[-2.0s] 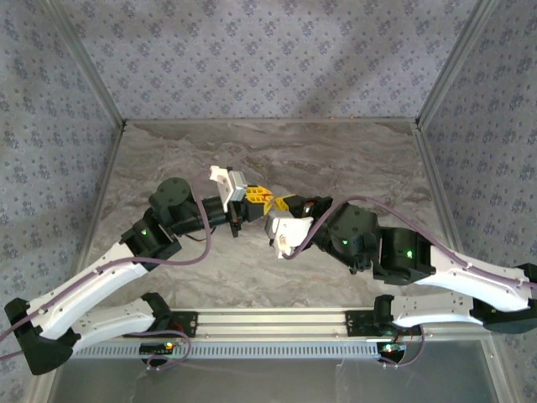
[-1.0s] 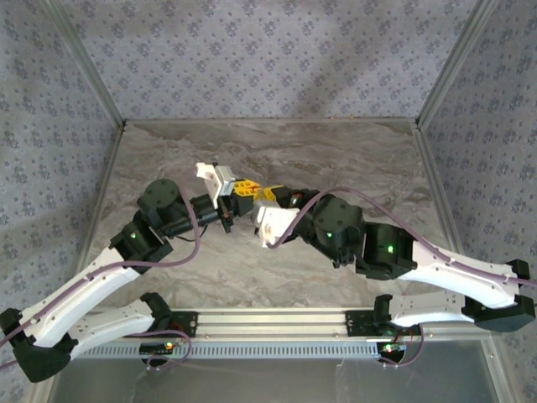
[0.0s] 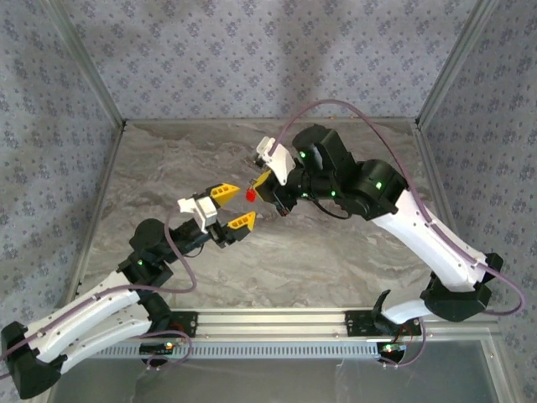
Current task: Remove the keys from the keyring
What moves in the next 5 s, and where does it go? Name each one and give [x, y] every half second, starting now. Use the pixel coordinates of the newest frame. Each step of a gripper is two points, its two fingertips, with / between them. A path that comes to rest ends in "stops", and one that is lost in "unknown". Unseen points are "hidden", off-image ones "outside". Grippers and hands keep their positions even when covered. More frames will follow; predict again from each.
keyring with keys and red tag: [252, 191] [257, 191] [260, 196] [261, 199] [261, 198] [262, 195] [263, 191] [263, 189] [268, 190] [273, 196] [272, 198]
robot's left gripper: [240, 190]/[254, 212] [250, 183]/[265, 205] [251, 190]/[265, 211] [259, 185]/[273, 204] [268, 185]/[277, 200] [270, 187]/[276, 197] [268, 185]/[273, 191] [267, 183]/[270, 190] [270, 184]/[274, 190] [277, 192]/[279, 198] [275, 197]/[276, 202]
robot's right gripper: [256, 187]/[256, 187] [259, 184]/[259, 184] [271, 195]/[271, 195] [267, 200]/[267, 200] [265, 199]/[266, 199] [267, 196]/[267, 196] [266, 195]/[266, 195] [269, 194]/[269, 194] [274, 194]/[274, 194] [278, 203]/[278, 203] [274, 212]/[274, 212]

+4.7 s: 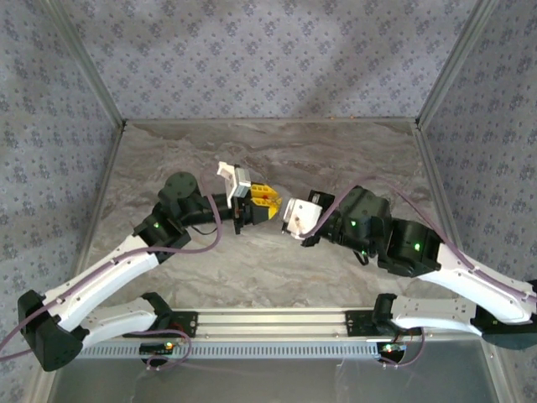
keyring with keys and red tag: [274, 199] [270, 198] [268, 196] [270, 194] [265, 192] [265, 191] [268, 194] [272, 199] [276, 203] [277, 207] [277, 210]
robot's left gripper: [277, 194]/[279, 201] [273, 196]/[275, 200] [251, 193]/[261, 208] [249, 190]/[256, 203] [265, 190]/[272, 205] [271, 178]/[279, 193] [276, 185]/[276, 186] [277, 189]/[277, 191] [281, 206]/[281, 208] [284, 218]/[284, 219] [284, 220]/[284, 221]
robot's right gripper: [277, 206]/[277, 206] [272, 209]/[272, 208] [276, 188]/[276, 188] [274, 189]/[274, 189] [272, 189]/[272, 189] [270, 190]/[270, 190] [273, 187]/[273, 187] [287, 195]/[291, 190] [295, 206]/[299, 196] [289, 214]/[291, 201] [283, 222]/[284, 212]

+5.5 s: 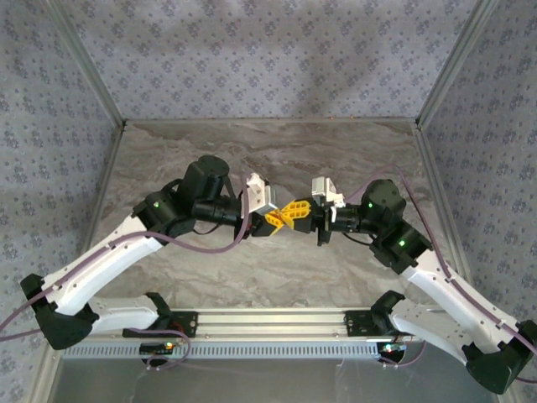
robot's left gripper: [283, 220]/[283, 224] [280, 213]/[281, 223] [275, 209]/[276, 224] [279, 217]/[279, 220] [280, 218]/[280, 219] [280, 210]/[280, 211] [279, 207]/[279, 208] [278, 206]/[278, 209] [277, 207]/[277, 207] [276, 207]/[276, 207] [276, 211]/[276, 212]
robot's right gripper: [282, 214]/[282, 214] [278, 214]/[278, 214] [278, 216]/[278, 215] [280, 216]/[280, 216] [285, 222]/[286, 210] [284, 220]/[284, 215] [278, 215]/[278, 214] [280, 212]/[280, 212] [280, 216]/[284, 207] [281, 214]/[285, 205] [282, 212]/[287, 202]

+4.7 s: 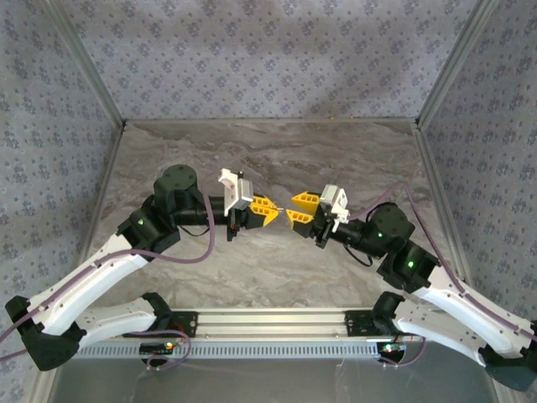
robot's right gripper: [286, 211]/[291, 201] [282, 213]/[287, 203] [280, 216]/[284, 206] [282, 220]/[284, 209] [278, 215]/[278, 215] [281, 210]/[282, 209] [278, 209]/[278, 209] [279, 208]/[279, 207] [278, 206]/[278, 205] [278, 202]/[278, 202] [300, 199]/[313, 182]

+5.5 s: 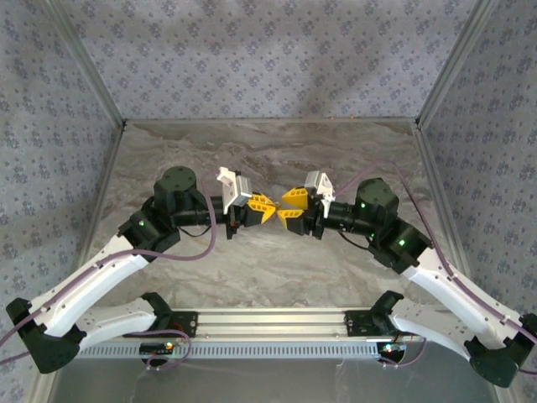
keyring with keys and red tag: [271, 205] [271, 203] [269, 201] [265, 196] [264, 195] [265, 195] [264, 191] [263, 184] [263, 182] [263, 187] [263, 191]
robot's left gripper: [274, 207]/[274, 208] [273, 206]/[273, 207] [272, 202]/[272, 204] [270, 196]/[271, 198] [268, 195]/[269, 196] [267, 192]/[267, 193] [270, 191]/[270, 191] [268, 190]/[268, 190] [266, 181]/[266, 182] [267, 195]/[267, 195] [267, 195]/[267, 196]
robot's right gripper: [278, 212]/[283, 200] [276, 208]/[276, 208] [277, 204]/[277, 204] [276, 199]/[276, 198] [271, 200]/[272, 199] [266, 198]/[267, 198] [286, 183]/[286, 183] [298, 190]/[317, 168] [290, 180]/[295, 163] [275, 202]/[269, 180] [264, 198]/[262, 192]

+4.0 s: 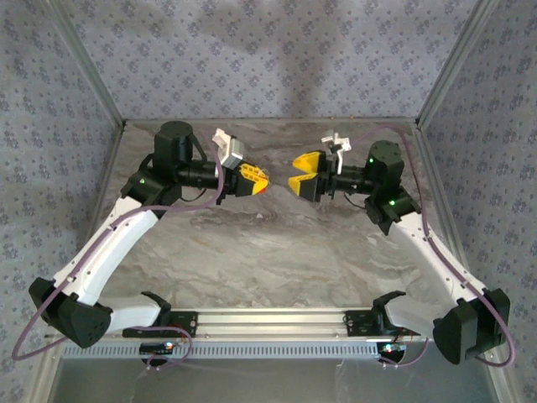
robot's left gripper: [266, 181]/[266, 182] [267, 195]/[267, 195] [267, 195]/[267, 196] [264, 192]/[264, 193] [262, 182]/[262, 183] [261, 186]/[261, 186] [263, 193]/[263, 193] stops
robot's right gripper: [289, 180]/[294, 164] [274, 202]/[269, 180] [264, 198]/[262, 192] [268, 195]/[268, 194] [264, 204]/[263, 193] [267, 208]/[268, 191] [279, 207]/[279, 187] [264, 207]/[261, 191] [266, 203]/[264, 192] [268, 204]/[265, 190] [264, 207]/[260, 197]

